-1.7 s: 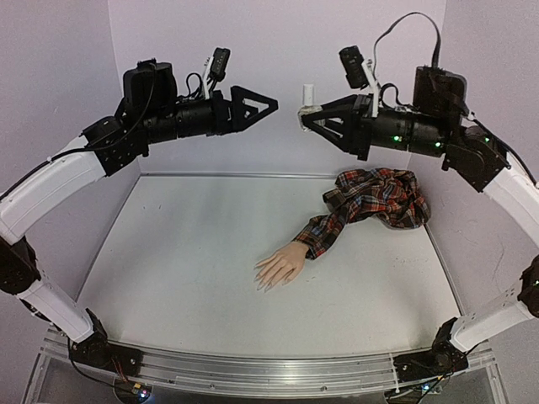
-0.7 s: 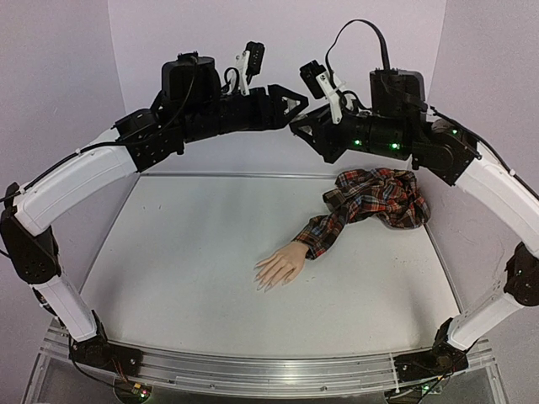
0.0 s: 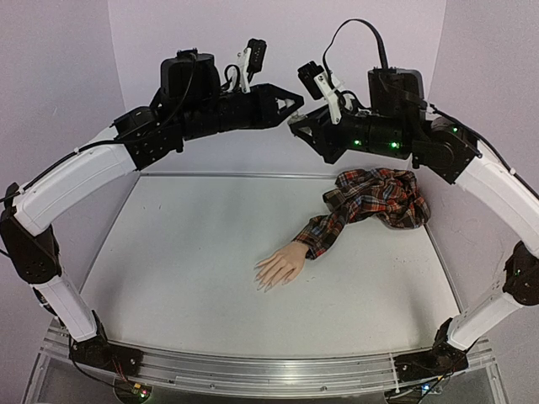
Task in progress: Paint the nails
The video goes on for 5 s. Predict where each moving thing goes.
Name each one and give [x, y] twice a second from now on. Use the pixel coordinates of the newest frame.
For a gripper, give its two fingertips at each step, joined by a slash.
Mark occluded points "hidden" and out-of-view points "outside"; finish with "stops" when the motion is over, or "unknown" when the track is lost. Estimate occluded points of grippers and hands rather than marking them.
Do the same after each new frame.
nail polish bottle with white cap: [296, 119] [298, 117] [301, 113] [297, 116] [301, 118] [299, 121] [295, 126] [294, 135] stops
left gripper: [303, 101]/[287, 104] [307, 93]/[299, 93] [307, 95]/[314, 88] [290, 119]/[291, 108] [281, 103]/[275, 100] [289, 94]/[278, 96] [296, 91]/[280, 97] [292, 108]/[279, 113] [296, 118]/[283, 123] [297, 121]/[284, 126] [292, 120]/[278, 124]
right gripper: [291, 127]/[302, 124] [296, 128]/[304, 118] [300, 124]/[307, 112] [293, 126]/[302, 119] [294, 127]/[305, 123] [291, 129]/[304, 126] [288, 134]/[302, 129] [288, 142]/[300, 136] stops

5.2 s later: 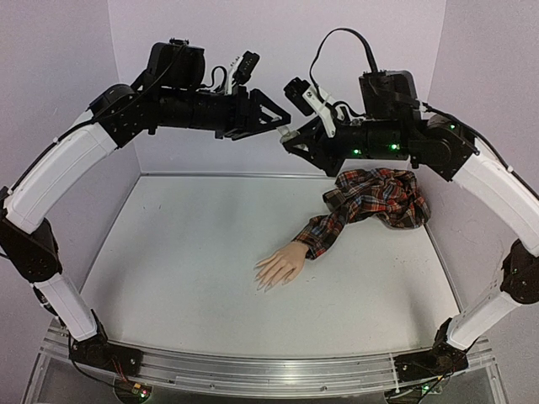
nail polish bottle with white cap: [290, 136] [289, 133] [293, 140] [286, 132] [287, 127] [290, 123] [284, 121] [281, 119] [281, 117] [280, 111] [277, 102]
left gripper: [290, 119]/[275, 123] [287, 119]/[277, 122] [291, 126]/[286, 126] [279, 116]/[285, 110] [271, 112]/[270, 108] [265, 110]/[249, 111] [270, 96]/[253, 102] [279, 88]/[264, 94] [281, 91]/[271, 95] [280, 87]/[275, 88] [278, 75]/[278, 72]
right gripper: [285, 146]/[297, 138] [284, 142]/[297, 135] [288, 149]/[297, 141] [288, 142]/[291, 130] [286, 137]/[292, 128] [284, 134]/[295, 128] [276, 130]/[289, 125] [273, 126]/[287, 121] [274, 124]/[288, 119] [275, 119]/[287, 112] [277, 111]/[285, 101]

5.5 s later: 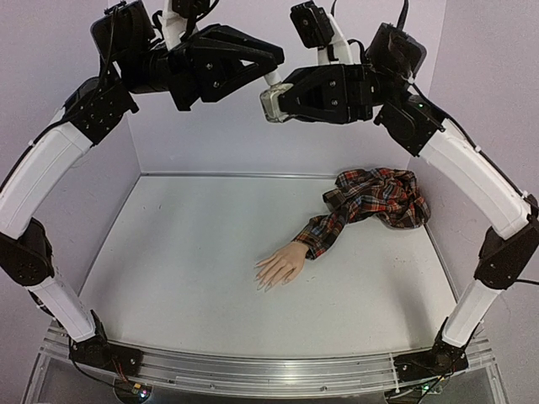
nail polish bottle with white cap: [275, 92] [289, 116] [291, 111] [285, 123] [286, 144] [291, 167] [294, 167] [294, 167] [291, 167] [286, 164] [281, 172]
left gripper: [276, 62]/[282, 56] [292, 86]/[298, 81] [296, 86]/[302, 81] [303, 117]/[306, 102] [294, 113]/[287, 109] [277, 89]/[256, 106] [285, 145]/[266, 155] [293, 155]/[280, 164] [291, 159]/[280, 164] [291, 156]/[278, 162] [280, 143]/[255, 156]
right gripper: [279, 103]/[282, 90] [293, 127]/[296, 112] [291, 122]/[297, 110] [283, 133]/[291, 125] [282, 153]/[293, 146] [286, 177]/[300, 169] [290, 175]/[303, 168] [290, 175]/[303, 168] [286, 176]/[300, 169] [281, 172]/[295, 165] [279, 181]/[291, 173]

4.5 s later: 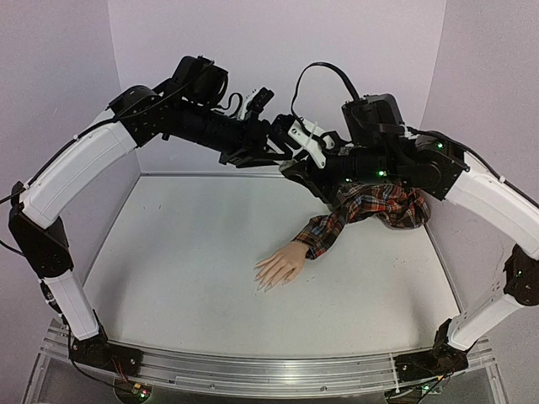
nail polish bottle with white cap: [286, 164] [281, 172] [281, 159] [281, 154] [283, 150] [284, 147] [288, 141] [286, 131] [272, 122] [281, 126] [299, 128]
left gripper: [291, 156]/[278, 162] [280, 143]/[255, 156] [272, 135]/[257, 140] [273, 134]/[262, 136] [278, 133]/[266, 136] [283, 128]/[277, 128] [288, 119]/[282, 118] [288, 103]/[287, 99] [272, 97]/[284, 86] [283, 125]/[297, 106] [279, 127]/[270, 122]
right gripper: [281, 172]/[295, 165] [279, 181]/[291, 173] [276, 168]/[289, 161] [276, 163]/[289, 157] [277, 158]/[290, 152] [278, 157]/[291, 150] [282, 150]/[293, 142] [283, 142]/[291, 133] [273, 134]/[280, 122] [278, 139]/[286, 127] [292, 139]/[304, 131]

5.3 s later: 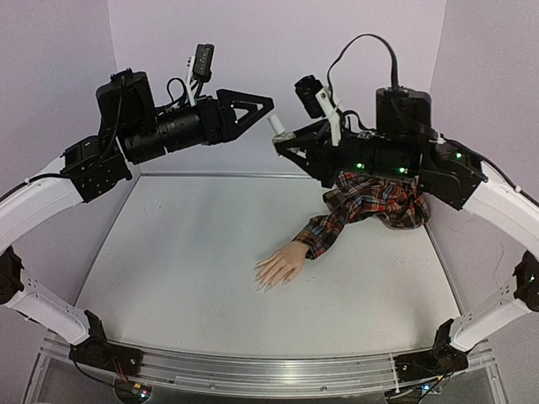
nail polish bottle with white cap: [283, 137] [284, 130] [284, 128] [285, 126] [287, 132] [286, 170] [286, 190] [288, 172] [288, 181] [283, 180] [287, 161]
left gripper: [273, 104]/[259, 108] [278, 104]/[264, 109] [284, 107]/[272, 110] [286, 106]/[276, 108] [288, 113]/[282, 114] [286, 152]/[287, 148] [286, 174]/[292, 165] [291, 156]/[295, 146] [290, 167]/[296, 150] [286, 175]/[286, 144] [288, 148]/[277, 135]
right gripper: [275, 146]/[289, 141] [276, 136]/[291, 132] [276, 135]/[291, 131] [277, 133]/[291, 129] [280, 140]/[294, 135] [280, 182]/[291, 169] [280, 204]/[290, 188] [283, 184]/[293, 171] [284, 193]/[293, 177] [278, 192]/[288, 178] [280, 170]/[293, 160]

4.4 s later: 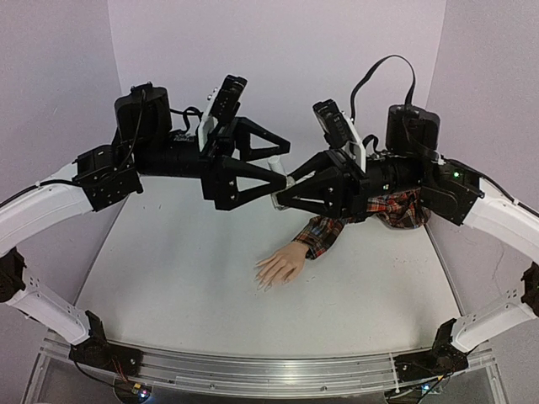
nail polish bottle with white cap: [282, 185] [286, 166] [291, 147] [290, 143] [290, 142] [291, 141] [293, 139] [290, 146] [285, 158] [286, 156] [291, 144]
left gripper: [286, 183]/[289, 146] [287, 155]/[280, 137] [289, 128]/[270, 128] [291, 123]/[273, 126] [292, 123]/[277, 125] [295, 121]/[282, 123] [298, 119]/[286, 120] [295, 126]/[291, 123] [289, 139]/[296, 131] [283, 145]/[295, 134] [277, 148]/[291, 135]
right gripper: [277, 198]/[287, 183] [279, 176]/[292, 165] [282, 154]/[296, 147] [282, 150]/[297, 143] [281, 150]/[296, 143] [283, 149]/[298, 142] [284, 148]/[299, 142] [284, 156]/[296, 146] [283, 171]/[292, 154] [283, 169]/[292, 151] [286, 156]/[295, 143]

